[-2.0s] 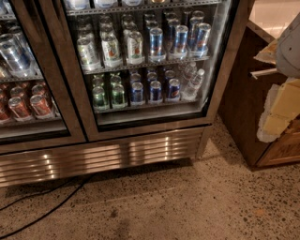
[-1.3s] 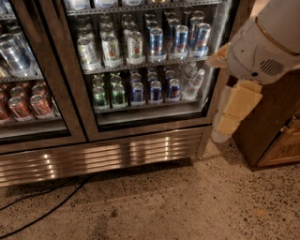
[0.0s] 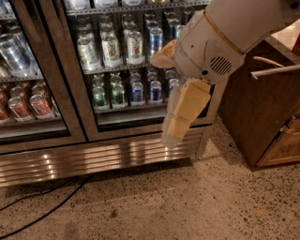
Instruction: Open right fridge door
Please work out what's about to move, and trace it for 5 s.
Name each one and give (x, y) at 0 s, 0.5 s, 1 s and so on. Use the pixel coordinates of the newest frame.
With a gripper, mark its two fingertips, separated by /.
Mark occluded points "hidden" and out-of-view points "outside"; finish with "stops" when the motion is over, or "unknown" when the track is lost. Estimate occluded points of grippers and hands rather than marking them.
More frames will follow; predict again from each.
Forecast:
robot gripper with yellow fingers: (151, 61)/(167, 145) (154, 79)/(170, 155) (157, 96)/(172, 165) (157, 106)/(175, 172) (151, 102)/(179, 172) (150, 102)/(178, 171) (142, 101)/(175, 171) (134, 99)/(170, 171) (135, 98)/(161, 173) (136, 96)/(154, 174) (135, 96)/(152, 175)

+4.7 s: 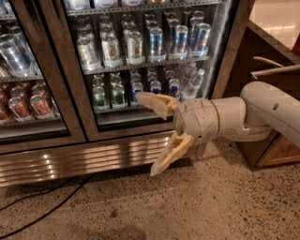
glass fridge door with steel frame: (148, 66) (148, 66) (148, 66) (148, 66) (148, 66) (157, 67) (183, 70) (181, 77) (179, 83) (175, 89) (172, 94)
robot gripper with yellow fingers: (136, 96)/(152, 175) (132, 91)/(149, 172) (124, 76)/(139, 162) (111, 62)/(127, 153) (112, 57)/(123, 149) (118, 56)/(123, 146) (119, 56)/(125, 146) (118, 57)/(124, 146) (118, 56)/(124, 146) (114, 60)/(124, 146) (111, 63)/(124, 146)

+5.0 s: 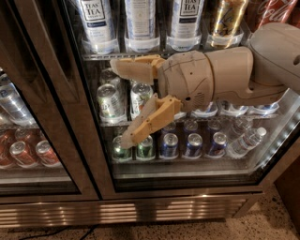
glass fridge door with steel frame: (172, 94) (179, 96) (201, 102) (201, 102) (208, 106) (216, 110) (216, 110) (216, 110) (213, 109) (209, 105) (207, 99)
robot gripper with yellow fingers: (111, 63)/(124, 146) (108, 68)/(113, 172) (106, 68)/(112, 172) (119, 55)/(117, 154) (124, 52)/(113, 148) (125, 55)/(105, 144) (124, 54)/(97, 134) (124, 54)/(97, 107) (120, 55)/(98, 92) (111, 63)/(100, 87) (98, 82)/(100, 88)

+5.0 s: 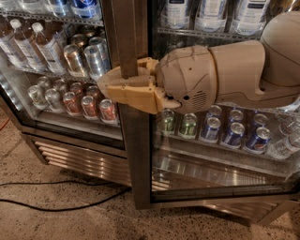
glass fridge door with steel frame: (207, 99) (207, 97) (202, 94) (176, 93) (113, 94) (113, 94) (113, 94) (114, 96) (136, 98) (168, 100) (201, 101)
robot gripper with yellow fingers: (98, 82)/(100, 88) (99, 86)/(101, 93) (99, 91)/(100, 97) (98, 95)/(98, 101) (94, 97)/(94, 103) (100, 109)/(100, 114) (114, 140)/(114, 144) (116, 165)/(115, 170) (106, 182)/(105, 188) (91, 194)/(90, 201) (76, 206)/(74, 214)

